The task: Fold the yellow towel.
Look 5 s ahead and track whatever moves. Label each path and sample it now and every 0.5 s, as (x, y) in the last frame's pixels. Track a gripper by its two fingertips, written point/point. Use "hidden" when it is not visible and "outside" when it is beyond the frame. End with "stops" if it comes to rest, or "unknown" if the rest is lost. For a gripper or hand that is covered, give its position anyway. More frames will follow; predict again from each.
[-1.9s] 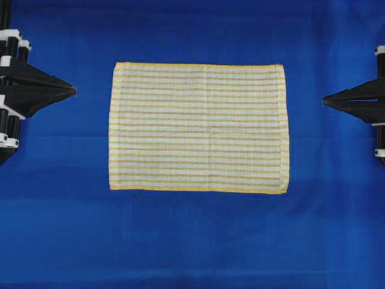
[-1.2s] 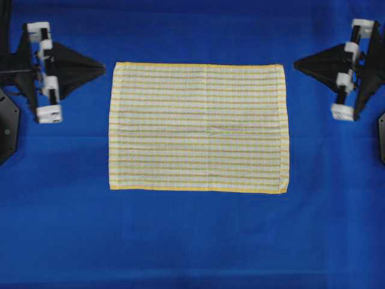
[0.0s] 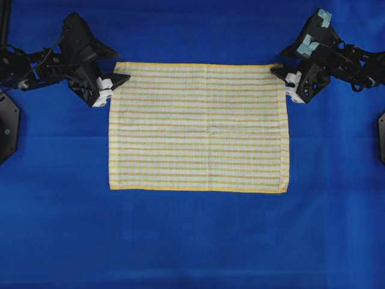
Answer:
yellow checked towel: (199, 128) (199, 126) (199, 123) (199, 122) (199, 139) (200, 152) (199, 153) stops
robot's left gripper: (116, 55)/(128, 79) (122, 67)/(123, 69) (119, 58)/(121, 61) (116, 58)/(117, 61) (121, 95)/(121, 98) (115, 143)/(115, 146) (110, 157)/(110, 160) (109, 158)/(108, 161) (112, 152)/(111, 166) (109, 130)/(106, 160) (113, 113)/(116, 141)
robot's right gripper: (271, 71)/(285, 53) (274, 66)/(277, 62) (276, 56)/(279, 52) (277, 64)/(280, 60) (284, 97)/(286, 93) (286, 138)/(287, 132) (283, 151)/(284, 145) (277, 155)/(278, 150) (275, 169)/(280, 137) (275, 158)/(280, 125) (272, 137)/(282, 108)

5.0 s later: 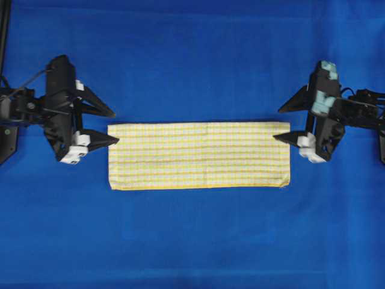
yellow checked towel: (199, 155) (199, 155) (198, 154) (197, 149) (197, 128) (208, 107) (225, 94) (241, 92) (245, 93) (238, 97) (228, 100)
robot's left gripper: (113, 113)/(116, 141) (120, 112)/(127, 138) (122, 125)/(122, 127) (118, 121)/(119, 124) (115, 116)/(115, 119) (151, 145)/(151, 149) (205, 167)/(205, 171) (252, 173)/(253, 177) (258, 174)/(259, 178) (251, 178)/(251, 181) (224, 180)/(224, 184)
robot's right gripper: (272, 137)/(282, 108) (272, 130)/(284, 103) (276, 127)/(278, 123) (275, 122)/(277, 118) (279, 114)/(280, 109) (261, 53)/(264, 49) (245, 5)/(248, 1) outside outside (239, 4)/(242, 0) (218, 5)/(221, 1)

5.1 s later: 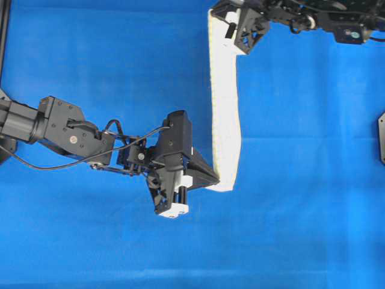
yellow checked towel: (225, 101) (217, 103) (202, 105) (202, 105) (202, 105) (202, 105) (202, 105) (202, 105) (201, 104) (201, 103) (201, 100)
robot's left gripper: (219, 181)/(219, 185) (211, 183)/(211, 186) (204, 183)/(203, 210) (177, 147)/(177, 174) (156, 70)/(161, 97) (155, 50)/(164, 81) (165, 14)/(182, 44) (172, 13)/(190, 40) (181, 23)/(185, 28) (182, 25)/(184, 28) (179, 18)/(181, 21)
robot's right gripper: (212, 7)/(215, 3) (204, 12)/(206, 7) (196, 24)/outside (212, 25)/outside (244, 63)/(257, 34) (240, 56)/(255, 26) (229, 35)/(250, 12) (219, 35)/(241, 14) (223, 31)/(233, 21) (223, 27)/(227, 23) (220, 16)/(225, 12)

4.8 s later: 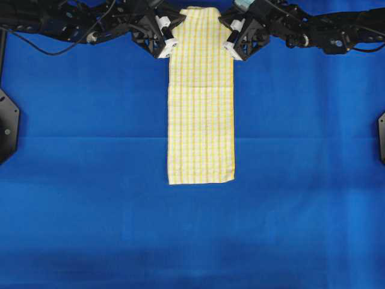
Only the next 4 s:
yellow checked towel: (201, 97) (201, 106) (201, 125) (201, 132) (201, 136) (201, 140) stops
robot's left gripper: (182, 14)/(184, 17) (179, 36)/(181, 39) (178, 102)/(179, 105) (178, 141)/(178, 145) (177, 156)/(177, 160) (177, 159)/(177, 163) (175, 146)/(176, 176) (149, 136)/(145, 174) (86, 118)/(74, 160)
robot's right gripper: (220, 18)/(225, 14) (219, 36)/(223, 31) (221, 92)/(224, 86) (220, 123)/(223, 117) (220, 140)/(222, 134) (219, 147)/(222, 140) (214, 160)/(224, 130) (241, 159)/(243, 121) (321, 154)/(314, 113)

